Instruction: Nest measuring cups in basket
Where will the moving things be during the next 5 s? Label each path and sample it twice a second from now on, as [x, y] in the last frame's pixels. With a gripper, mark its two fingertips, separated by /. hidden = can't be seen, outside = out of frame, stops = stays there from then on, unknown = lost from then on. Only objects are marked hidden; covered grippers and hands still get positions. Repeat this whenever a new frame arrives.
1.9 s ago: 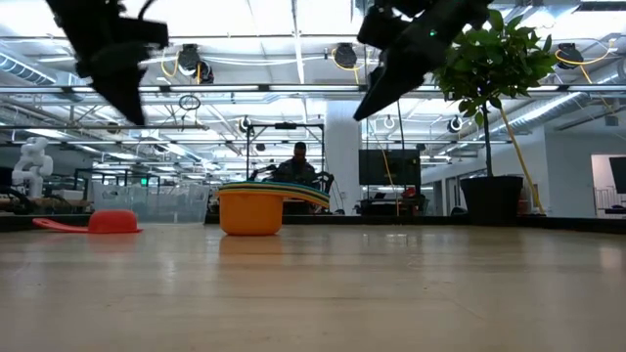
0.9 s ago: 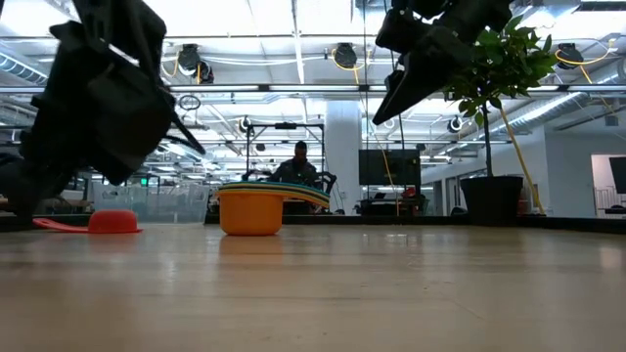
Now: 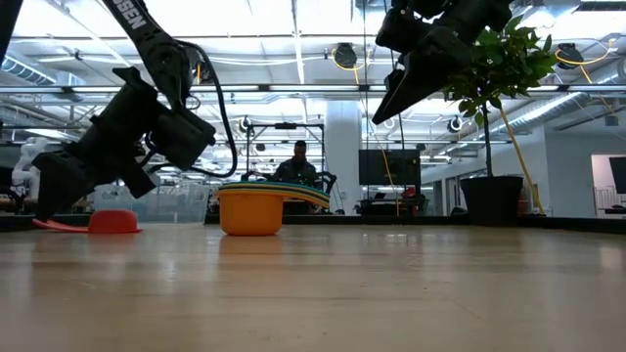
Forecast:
red measuring cup: [102, 223] [102, 223] [97, 223] [81, 223] [86, 221] [146, 221] [171, 223] stops
robot's left gripper: [56, 207]/[34, 216] [57, 209]/[37, 219] [49, 214]/[28, 225] [29, 223]/[2, 232] [37, 230]/[23, 235] [99, 226]/[93, 231] [131, 196]/[124, 204] [106, 216]/[94, 227] [106, 228]/[95, 239] [116, 224]/[108, 235] [126, 226]/[120, 236]

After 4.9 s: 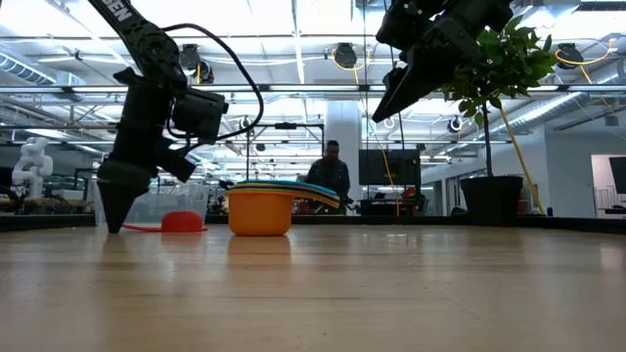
red measuring cup: [171, 223] [170, 218] [173, 213] [202, 179] [238, 110] hidden hidden hidden hidden hidden hidden
robot's left gripper: [124, 225]/[117, 236] [128, 230]/[123, 236] [131, 232]/[131, 235] [174, 193]/[174, 193] [235, 103]/[235, 103] [284, 5]/[284, 4] outside outside outside outside outside
robot's right gripper: [388, 108]/[377, 117] [388, 108]/[377, 117] [386, 106]/[375, 116] [382, 104]/[371, 113] [358, 82]/[352, 94] [331, 50]/[327, 61] outside outside outside outside outside

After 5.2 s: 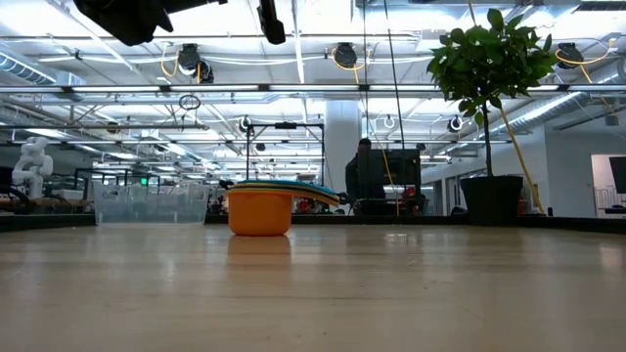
red measuring cup: hidden hidden hidden hidden hidden [320, 4] [322, 2] [324, 1] [303, 59] [289, 92] [280, 109]
robot's right gripper: outside outside outside outside outside outside outside outside [353, 13]/[353, 13] [312, 93]/[312, 93] [308, 107]/[308, 107]

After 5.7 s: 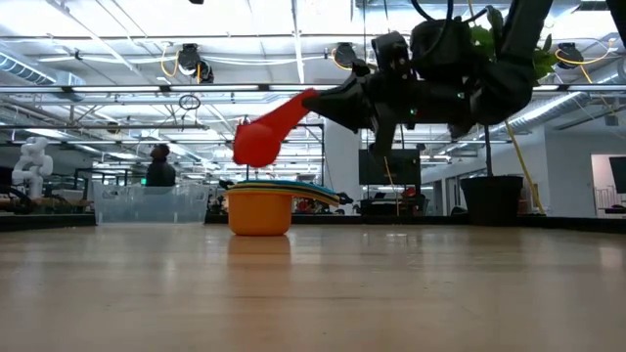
red measuring cup: [267, 133] [263, 143] [263, 147] [264, 152] [264, 158] [266, 171] [267, 183] stops
robot's right gripper: [306, 105]/[306, 105] [298, 112]/[298, 112] [298, 115]/[298, 115] [299, 119]/[299, 117] [300, 125]/[299, 121] [304, 133]/[300, 124] [311, 133]/[306, 134] [316, 118]/[314, 125] [321, 119]/[324, 133] [312, 134]/[310, 153] [294, 156]/[300, 173]

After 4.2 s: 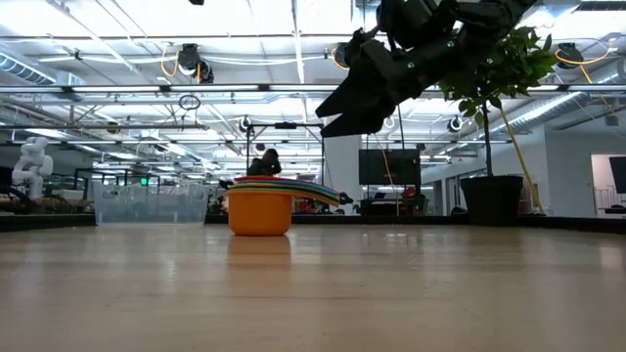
robot's right gripper: [319, 115]/[325, 134] [294, 129]/[294, 148] [291, 163]/[299, 180] [296, 166]/[301, 185] [299, 168]/[303, 189] [305, 170]/[306, 192] [309, 174]/[308, 196] [301, 180]/[308, 186] [307, 194]/[313, 198] [304, 205]/[313, 205] [311, 207]/[314, 206]

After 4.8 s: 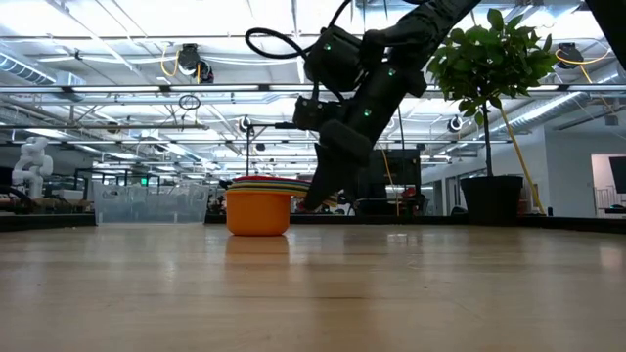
robot's right gripper: [311, 207]/[316, 207] [312, 207]/[314, 206] [312, 207]/[313, 205] [311, 206]/[311, 204] [313, 207]/[314, 206] [316, 191]/[317, 191] [340, 124]/[343, 137] [395, 64]/[387, 93] [439, 20]/[423, 68] outside/[450, 55] [484, 6]/[441, 52]

